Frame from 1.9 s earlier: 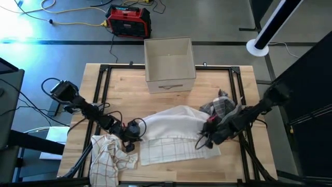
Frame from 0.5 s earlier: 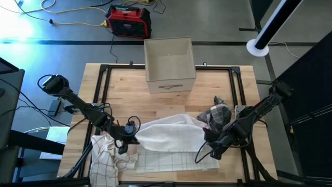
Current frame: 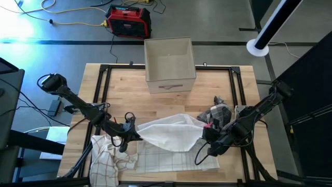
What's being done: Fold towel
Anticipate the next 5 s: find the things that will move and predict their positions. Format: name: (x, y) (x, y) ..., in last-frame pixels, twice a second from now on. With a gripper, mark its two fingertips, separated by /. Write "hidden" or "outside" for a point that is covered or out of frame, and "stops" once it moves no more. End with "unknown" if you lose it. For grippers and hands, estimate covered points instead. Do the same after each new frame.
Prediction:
white towel with faint checks: (176, 144) (176, 144) (183, 139) (183, 128) (178, 137) (177, 135) (176, 136) (177, 143) (178, 147) (179, 145) (180, 140)
dark gray plaid towel: (216, 115) (216, 115) (219, 105) (214, 90) stops
left gripper: (142, 139)/(142, 140) (148, 134)/(148, 136) (155, 125)/(155, 126) (155, 122)/(155, 124) (150, 137)/(150, 138) (148, 126)/(148, 128) (146, 127)/(146, 128) (145, 138)/(145, 140) (139, 134)/(139, 135) (134, 114)/(134, 116) (144, 99)/(144, 101)
right gripper: (203, 128)/(202, 137) (206, 125)/(209, 133) (210, 116)/(210, 128) (202, 101)/(202, 114) (203, 116)/(205, 130) (204, 129)/(204, 140) (206, 146)/(205, 154) (207, 166)/(207, 168) (215, 155)/(215, 157) (225, 134)/(225, 136) (223, 114)/(223, 116)

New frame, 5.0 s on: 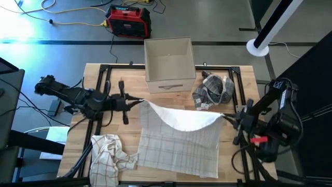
white towel with faint checks: (180, 140) (182, 130) (181, 132) (180, 138) (179, 141) (179, 142) (181, 144) (182, 145) (182, 145) (182, 147) (183, 149)
left gripper: (144, 99)/(144, 101) (147, 81)/(147, 83) (146, 87)/(146, 88) (143, 112)/(142, 114) (141, 135)/(140, 136) (140, 148)/(139, 149) (139, 154)/(138, 155) (139, 152)/(138, 157) (142, 142)/(140, 150) (144, 139)/(142, 147) (144, 142)/(143, 148)
right gripper: (223, 114)/(223, 116) (231, 94)/(231, 95) (228, 99)/(228, 101) (220, 128)/(220, 130) (217, 152)/(217, 153) (215, 164)/(215, 165) (211, 158)/(215, 169) (208, 153)/(216, 170) (209, 152)/(216, 172) (211, 146)/(216, 164) (213, 138)/(215, 150)

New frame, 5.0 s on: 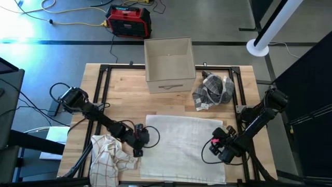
white towel with faint checks: (183, 149) (182, 149) (180, 148) (180, 148) (181, 147) (181, 146) (181, 144) (179, 142) (177, 140) (177, 141) (177, 144)
left gripper: (144, 142)/(143, 148) (145, 131)/(144, 136) (146, 120)/(145, 125) (148, 115)/(146, 119) (149, 114)/(147, 117) (150, 113)/(149, 115) (148, 117)/(147, 118) (145, 124)/(143, 126) (141, 131)/(140, 133) (137, 141)/(136, 142) (134, 147)/(133, 148)
right gripper: (213, 138)/(215, 150) (211, 126)/(215, 137) (208, 115)/(214, 125) (208, 112)/(214, 119) (210, 114)/(214, 119) (211, 116)/(214, 119) (213, 123)/(214, 124) (213, 131)/(214, 133) (214, 140)/(215, 142) (211, 146)/(213, 151) (207, 146)/(212, 154)

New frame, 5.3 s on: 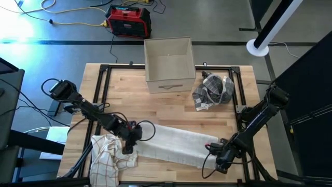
white towel with faint checks: (177, 145) (177, 145) (177, 145) (177, 141) (177, 138) (177, 137) (177, 137) (178, 136) (180, 135) (183, 134) (182, 133)
left gripper: (134, 147)/(133, 149) (136, 143)/(133, 148) (138, 134)/(135, 143) (138, 131)/(135, 140) (139, 129)/(136, 138) (136, 131)/(134, 139) (133, 133)/(132, 141) (133, 134)/(132, 140) (137, 133)/(137, 137) (142, 132)/(141, 135) (146, 131)/(145, 133)
right gripper: (206, 146)/(214, 156) (209, 144)/(215, 155) (204, 140)/(208, 151) (198, 129)/(202, 137) (198, 118)/(204, 126) (203, 119)/(207, 127) (205, 124)/(208, 131) (203, 125)/(206, 132) (199, 126)/(201, 131) (194, 126)/(196, 130) (186, 127)/(187, 129)

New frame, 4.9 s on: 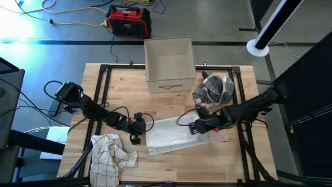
white towel with faint checks: (185, 133) (174, 135) (168, 136) (167, 136) (166, 135) (166, 135) (165, 133) stops
left gripper: (146, 131)/(145, 133) (146, 131)/(145, 133) (146, 131)/(145, 133) (145, 130)/(145, 132) (147, 129)/(147, 131) (151, 128)/(151, 130) (151, 126)/(150, 127) (149, 132)/(149, 133) (149, 138)/(149, 140) (149, 136)/(149, 138) (157, 134)/(156, 135)
right gripper: (190, 127)/(191, 129) (167, 126)/(168, 129) (153, 127)/(154, 129) (149, 126)/(151, 130) (163, 132)/(165, 136) (178, 141)/(179, 143) (180, 144)/(181, 145) (174, 128)/(175, 130) (177, 118)/(177, 120) (174, 125)/(174, 127) (168, 139)/(168, 140)

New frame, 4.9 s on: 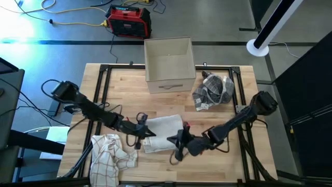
white towel with faint checks: (163, 134) (161, 132) (134, 116) (131, 104) (130, 98) (130, 95) (130, 93) (128, 86) stops
left gripper: (156, 135)/(156, 136) (160, 130)/(159, 132) (140, 119)/(139, 121) (141, 103)/(139, 111) (141, 95)/(139, 106) (140, 98)/(139, 109) (140, 100)/(138, 111) (138, 96)/(135, 106) (143, 118)/(142, 124) (148, 134)/(148, 136) (153, 128)/(152, 129)
right gripper: (167, 138)/(167, 140) (170, 142)/(170, 143) (177, 144)/(177, 145) (181, 148)/(181, 149) (183, 149)/(183, 151) (183, 149)/(183, 150) (183, 149)/(183, 150) (183, 149)/(183, 151) (195, 132)/(196, 141) (206, 113)/(207, 127) (210, 94)/(211, 105)

